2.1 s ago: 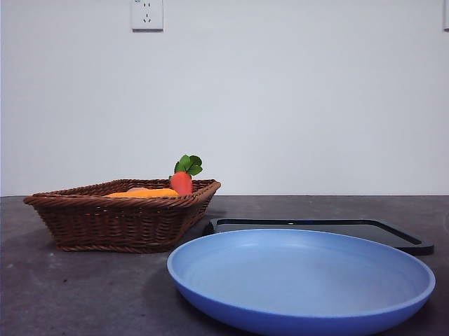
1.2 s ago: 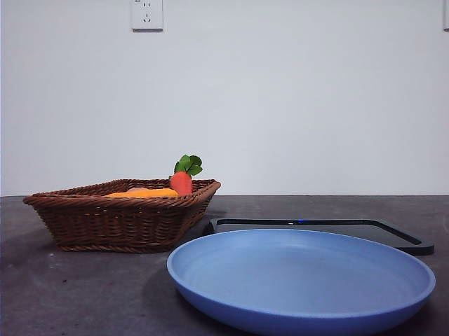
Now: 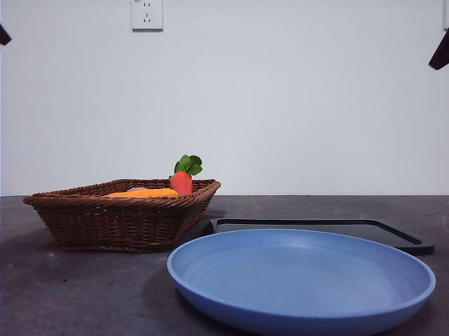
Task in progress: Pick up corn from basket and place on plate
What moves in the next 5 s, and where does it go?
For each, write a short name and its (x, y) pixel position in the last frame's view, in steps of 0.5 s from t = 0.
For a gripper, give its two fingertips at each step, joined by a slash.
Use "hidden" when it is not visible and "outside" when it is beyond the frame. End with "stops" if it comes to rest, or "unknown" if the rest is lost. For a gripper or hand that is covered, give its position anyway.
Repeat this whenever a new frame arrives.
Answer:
blue plate: (301, 281) (301, 281) (301, 281) (304, 265) (326, 160) (335, 122) (335, 120) (335, 120) (333, 129) (317, 172) (289, 185)
orange-yellow corn cob: (141, 200) (141, 200) (141, 200) (141, 200) (141, 200) (141, 200) (143, 201) (144, 202) (146, 187) (171, 120) (246, 161)
toy carrot with green leaves: (182, 183) (182, 183) (182, 183) (182, 183) (182, 183) (182, 183) (190, 182) (203, 182) (203, 182) (203, 182) hidden
left gripper: (9, 41)/(6, 43) (12, 37)/(9, 40) (13, 37)/(10, 40) (42, 41)/(38, 44) (125, 107)/(93, 116) (150, 185)/(118, 187) (155, 202)/(124, 202) (148, 208)/(119, 206) (143, 193)/(129, 190) (179, 121)/(151, 122) (254, 160)/(224, 164)
right gripper: (431, 65)/(436, 69) (374, 171)/(410, 200) (363, 259)/(398, 261) (376, 238)/(384, 242) (406, 142)/(412, 148) (416, 109)/(422, 115) (417, 107)/(424, 113) (417, 108)/(424, 113) (414, 116)/(420, 121) (392, 159)/(398, 164) (362, 180)/(370, 185)

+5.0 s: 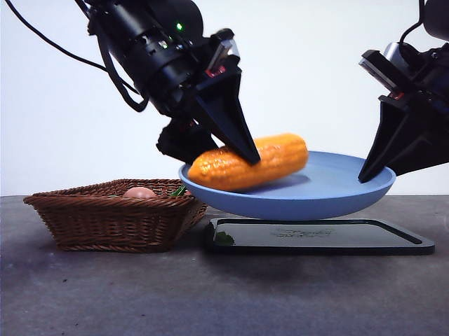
blue plate: (288, 186) (289, 190) (309, 199) (302, 220) stops
orange-yellow corn cob: (249, 163) (266, 175) (304, 194) (296, 216) stops
left gripper: (257, 162)/(227, 165) (262, 159)/(226, 173) (261, 69)/(233, 108) (260, 67)/(231, 107) (258, 67)/(230, 108) (251, 73)/(228, 106) (243, 84)/(233, 97) outside outside outside outside
right gripper: (361, 181)/(369, 186) (364, 184)/(371, 189) (373, 199)/(380, 203) (357, 218)/(368, 222) (356, 180)/(385, 194) (372, 101)/(396, 116) (358, 100)/(370, 108) (338, 100)/(344, 106) (319, 81)/(324, 86) (316, 78)/(321, 83) (316, 78)/(321, 83)

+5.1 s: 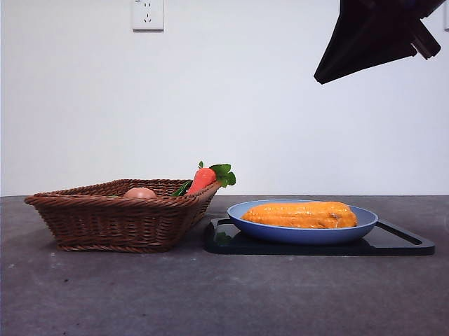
right gripper: (316, 78)/(321, 83) (313, 74)/(318, 80) (361, 60)/(365, 65) (443, 41)/(447, 45) outside outside outside outside outside outside outside

